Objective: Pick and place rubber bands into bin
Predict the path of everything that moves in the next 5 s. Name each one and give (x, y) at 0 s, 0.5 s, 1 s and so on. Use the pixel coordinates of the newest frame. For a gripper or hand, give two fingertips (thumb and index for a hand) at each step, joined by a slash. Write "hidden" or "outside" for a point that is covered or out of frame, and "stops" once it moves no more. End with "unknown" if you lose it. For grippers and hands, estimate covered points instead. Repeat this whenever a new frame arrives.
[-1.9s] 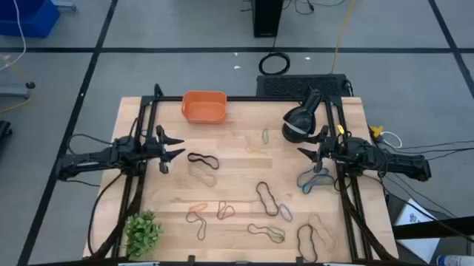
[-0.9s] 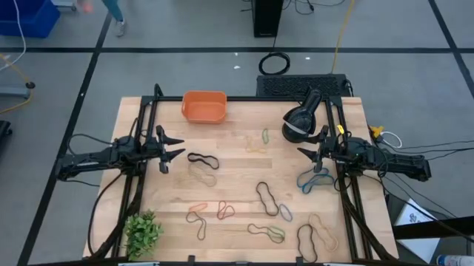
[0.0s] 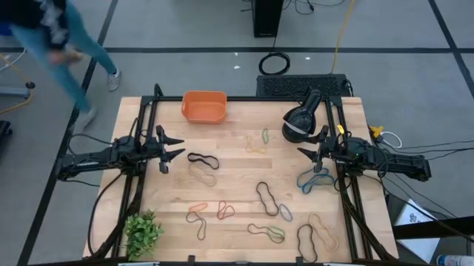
black rubber band: (204, 160) (204, 160) (204, 160) (204, 160) (204, 160) (204, 160) (204, 160) (204, 160) (205, 159) (215, 144) (210, 114)
passerby's hand: (64, 58)/(58, 64) (40, 126)/(32, 133) outside outside outside outside outside outside outside outside outside
robot's left gripper: (185, 142)/(186, 150) (185, 142)/(186, 150) (185, 142)/(186, 150) (184, 140)/(185, 148) (193, 142)/(194, 150) (210, 151)/(210, 158) (213, 152)/(213, 159) (212, 156)/(212, 159) (211, 157)/(211, 158) (219, 138)/(219, 138) (207, 95)/(207, 96)
robot's right gripper: (298, 147)/(300, 139) (298, 147)/(300, 139) (298, 147)/(300, 139) (298, 147)/(300, 139) (300, 139)/(303, 132) (301, 139)/(303, 131) (300, 139)/(302, 132) (299, 139)/(302, 132) (299, 140)/(301, 133) (294, 160)/(293, 152) (292, 161)/(292, 154)

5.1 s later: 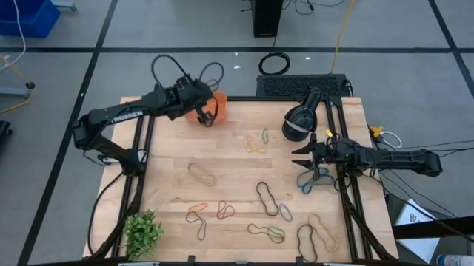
black rubber band: (209, 110) (205, 107) (199, 107) (198, 106) (202, 109) (204, 111) stops
robot's left gripper: (204, 94)/(204, 94) (203, 97)/(203, 97) (199, 94)/(200, 95) (201, 92)/(201, 92) (206, 103)/(207, 104) (207, 105)/(208, 106) (207, 105)/(212, 111) (215, 140)/(216, 148) (210, 163)/(208, 172) (213, 169)/(211, 177) (212, 172)/(211, 178)

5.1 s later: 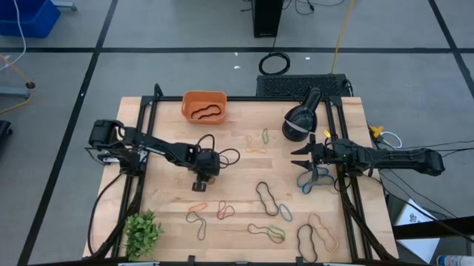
tan rubber band: (202, 174) (210, 148) (218, 121) (212, 106) (208, 97) hidden hidden hidden hidden hidden hidden
robot's left gripper: (212, 173)/(211, 177) (212, 164)/(212, 165) (219, 112)/(219, 112) (208, 86)/(209, 86) (208, 100)/(208, 100) (211, 108)/(211, 109) (210, 107)/(212, 110) (211, 103)/(214, 110) (218, 102)/(222, 112) (233, 114)/(234, 125) (250, 134)/(249, 144)

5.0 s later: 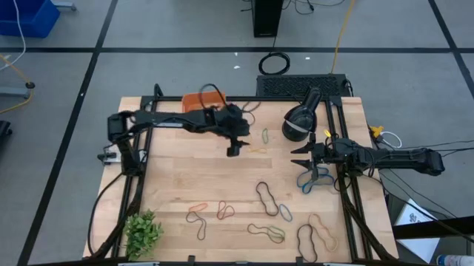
yellow rubber band: (254, 146) (254, 146) (254, 146) (254, 146) (254, 146) (252, 144) (243, 134) hidden hidden hidden hidden
robot's left gripper: (250, 134)/(249, 144) (255, 143)/(254, 152) (253, 146)/(253, 155) (252, 147)/(252, 155) (252, 150)/(252, 152) (250, 148)/(250, 148) (241, 121)/(241, 121) (218, 90)/(218, 90) (212, 88)/(212, 88) (212, 101)/(212, 101) (213, 107)/(214, 107)

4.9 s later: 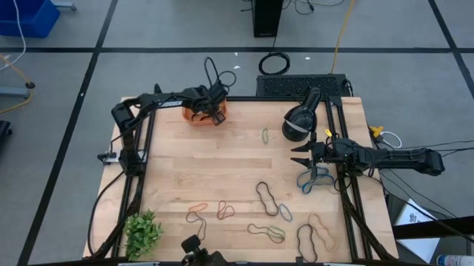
robot's left gripper: (213, 107)/(214, 108) (213, 106)/(215, 108) (212, 99)/(216, 104) (224, 90)/(228, 96) (251, 115)/(253, 121) (260, 125)/(262, 131) (270, 132)/(272, 139) (267, 133)/(270, 139) (264, 137)/(266, 143) (263, 139)/(265, 145) (265, 141)/(265, 141)

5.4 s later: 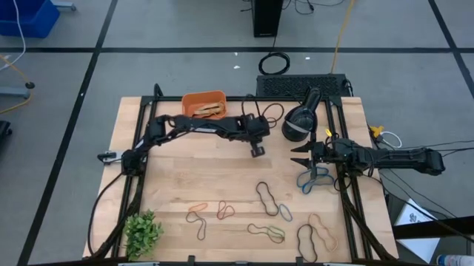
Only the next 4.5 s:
robot's left gripper: (261, 136)/(261, 136) (244, 116)/(244, 116) (222, 95)/(222, 95) (217, 104)/(217, 104) (207, 113)/(207, 113) (208, 114)/(209, 115) (206, 108)/(211, 113) (221, 125)/(222, 134) (225, 175)/(222, 186) (227, 194)/(223, 203)

